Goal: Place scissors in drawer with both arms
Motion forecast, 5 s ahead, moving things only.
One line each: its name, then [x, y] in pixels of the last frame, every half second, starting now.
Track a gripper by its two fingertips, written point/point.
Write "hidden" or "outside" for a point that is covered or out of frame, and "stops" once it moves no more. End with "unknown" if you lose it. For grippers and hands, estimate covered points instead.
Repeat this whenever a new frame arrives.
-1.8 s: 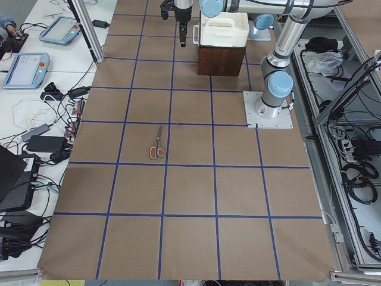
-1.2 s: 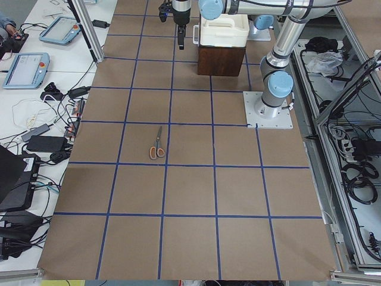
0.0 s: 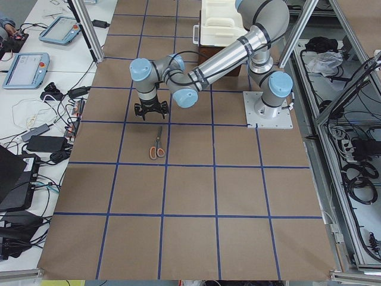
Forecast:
robot's left gripper: [146, 120]/[163, 118] [143, 132]/[160, 135] [143, 138]/[159, 142] [145, 142]/[162, 143] [147, 143]/[164, 143] [147, 142]/[163, 144] [148, 142]/[164, 144] [149, 142]/[164, 144] [150, 142]/[165, 144] stops
robot's right gripper: [175, 1]/outside [175, 14]/[188, 9] [177, 28]/[191, 23] [179, 35]/[192, 31] [180, 37]/[193, 33] [181, 38]/[194, 34] [183, 38]/[196, 34] [184, 39]/[197, 34] [185, 40]/[197, 35] stops

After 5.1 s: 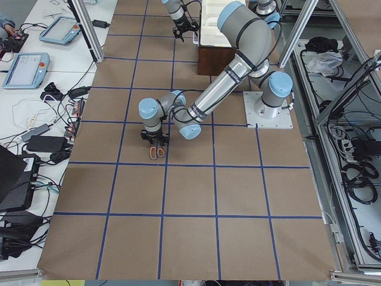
orange-handled scissors: [157, 146] [156, 146] [155, 146] [154, 145] [153, 144] [152, 136] [152, 112] [154, 88] [161, 77] [167, 69] [170, 64]
light wooden drawer with white handle: [210, 38] [210, 38] [209, 38] [206, 38] [203, 38] [200, 38] [195, 38] [191, 38] [188, 38] [185, 38] [184, 38]
robot's left gripper: [152, 143]/[163, 144] [153, 143]/[162, 144] [154, 143]/[160, 143] [154, 142]/[159, 143] [153, 142]/[159, 143] [150, 130]/[156, 131] [149, 110]/[155, 111] [154, 83]/[159, 85] [161, 68]/[166, 70] [165, 66]/[171, 66] [167, 63]/[173, 63]
robot's right gripper: [186, 42]/[198, 37] [187, 43]/[199, 38] [182, 43]/[195, 39] [179, 43]/[192, 38] [175, 43]/[188, 38] [171, 43]/[184, 38] [168, 41]/[181, 37] [165, 41]/[178, 37] [162, 41]/[175, 37] [160, 41]/[173, 37] [157, 40]/[170, 37]

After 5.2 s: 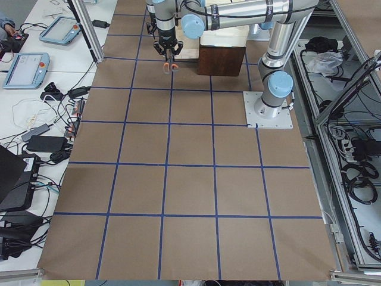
orange-handled scissors: [171, 63] [171, 62] [170, 61] [171, 56] [174, 49] [176, 43] [178, 37] [181, 35] [184, 36] [186, 38] [186, 40]
robot's left gripper: [168, 61]/[173, 61] [168, 59]/[173, 59] [167, 58]/[173, 59] [168, 58]/[174, 58] [170, 48]/[176, 48] [177, 37]/[182, 36] [176, 34]/[181, 34] [180, 33]/[185, 33] [182, 34]/[186, 34] [183, 38]/[188, 37] [185, 40]/[189, 40]
robot's right gripper: [156, 40]/[169, 36] [156, 39]/[169, 35] [155, 34]/[168, 31] [154, 17]/[168, 14] [159, 8]/[169, 2] outside outside outside outside outside outside

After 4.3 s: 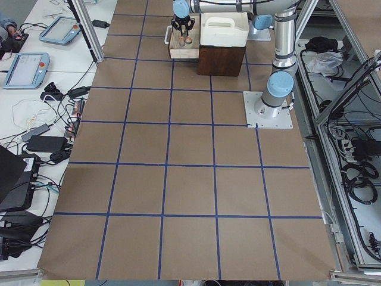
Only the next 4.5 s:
robot's left gripper: [183, 36]/[188, 36] [184, 39]/[189, 39] [185, 41]/[190, 41] [184, 41]/[192, 40] [179, 33]/[191, 33] [169, 26]/[183, 23] [166, 27]/[178, 19] [169, 43]/[176, 32] [173, 43]/[177, 32] [179, 43]/[183, 31]

